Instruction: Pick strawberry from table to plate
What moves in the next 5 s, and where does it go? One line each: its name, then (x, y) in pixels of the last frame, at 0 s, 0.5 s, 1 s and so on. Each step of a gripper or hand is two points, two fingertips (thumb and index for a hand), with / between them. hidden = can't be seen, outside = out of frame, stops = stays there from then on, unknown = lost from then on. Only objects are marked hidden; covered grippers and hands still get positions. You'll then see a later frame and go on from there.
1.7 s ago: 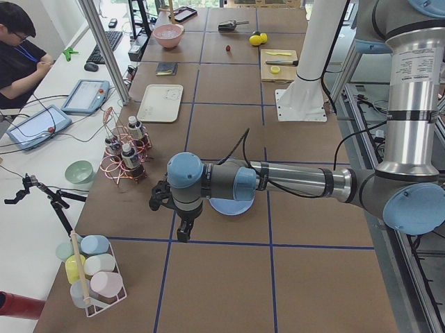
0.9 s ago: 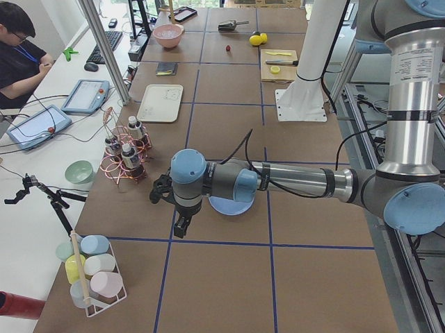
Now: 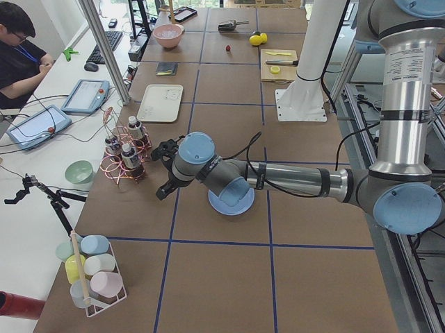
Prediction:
blue plate: (232, 199) (232, 199) (232, 199) (232, 197) (232, 194) (231, 192) (230, 189) (230, 187) (219, 158) (206, 127) (214, 111)
robot's left gripper: (164, 195)/(183, 180) (190, 198)/(204, 181) (211, 209)/(215, 197) (216, 210)/(219, 200) (219, 209)/(222, 198) (221, 216)/(225, 205) (220, 216)/(224, 205) (221, 209)/(222, 208) (215, 185)/(216, 184) (198, 143)/(198, 142) (206, 116)/(206, 115)

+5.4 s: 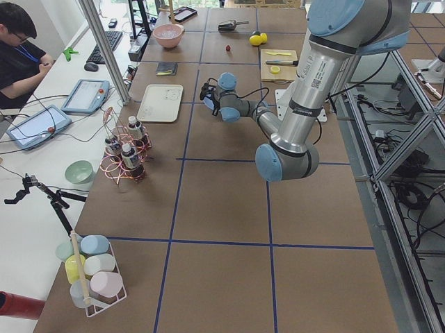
hand on the right: (43, 62)/(49, 65) (43, 62)/(49, 65) (43, 62)/(49, 65) (40, 61)/(45, 65) (24, 59)/(19, 64) (22, 45)/(16, 50) (21, 40)/(14, 45) (21, 40)/(14, 45) (24, 40)/(15, 46) stops
robot's left gripper: (215, 112)/(215, 112) (220, 113)/(220, 112) (221, 114)/(221, 113) (216, 116)/(220, 107) (189, 125)/(199, 113) (156, 163)/(170, 148) (168, 221)/(178, 198) (193, 240)/(198, 214) stops
robot's right gripper: (223, 8)/(221, 4) (223, 8)/(221, 4) (223, 8)/(221, 4) (222, 8)/(220, 4) (218, 5)/(214, 0) (215, 7)/(212, 3) (216, 17)/(214, 12) (221, 28)/(219, 23) (227, 38)/(226, 32) (228, 47)/(227, 40) (228, 51)/(227, 45)

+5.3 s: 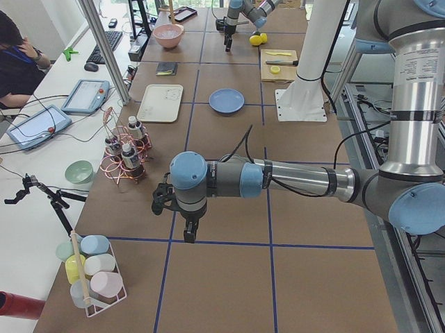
red strawberry: (228, 48) (228, 48) (228, 47) (228, 47) (225, 57) (221, 69) (219, 79) (220, 86) (221, 94) (222, 100) (223, 100)
hand on the right: (24, 39)/(18, 46) (22, 40)/(15, 46) (20, 42)/(12, 47) (18, 44)/(9, 48) (13, 39)/(5, 43) (8, 33)/(2, 37) (4, 29)/(0, 33) stops
robot's left gripper: (192, 238)/(198, 212) (192, 238)/(198, 212) (192, 238)/(198, 212) (192, 237)/(198, 211) (192, 238)/(198, 212) (191, 236)/(197, 210) (190, 232)/(197, 207) (189, 230)/(196, 205) stops
robot's right gripper: (227, 53)/(225, 47) (227, 53)/(226, 47) (228, 53)/(226, 48) (227, 52)/(226, 50) (224, 52)/(223, 50) (220, 65)/(220, 62) (217, 88)/(217, 85) (216, 105)/(217, 101) (218, 105)/(219, 101) (220, 104)/(221, 100) (223, 105)/(224, 101)

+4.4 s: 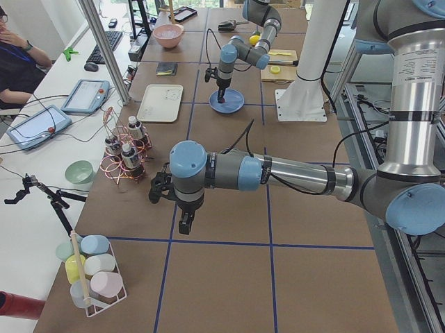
robot's right gripper: (220, 104)/(221, 100) (223, 105)/(224, 101) (223, 104)/(225, 95) (207, 73)/(209, 64) (194, 34)/(193, 26) (208, 11)/(207, 4) (221, 4)/outside (226, 3)/outside stops

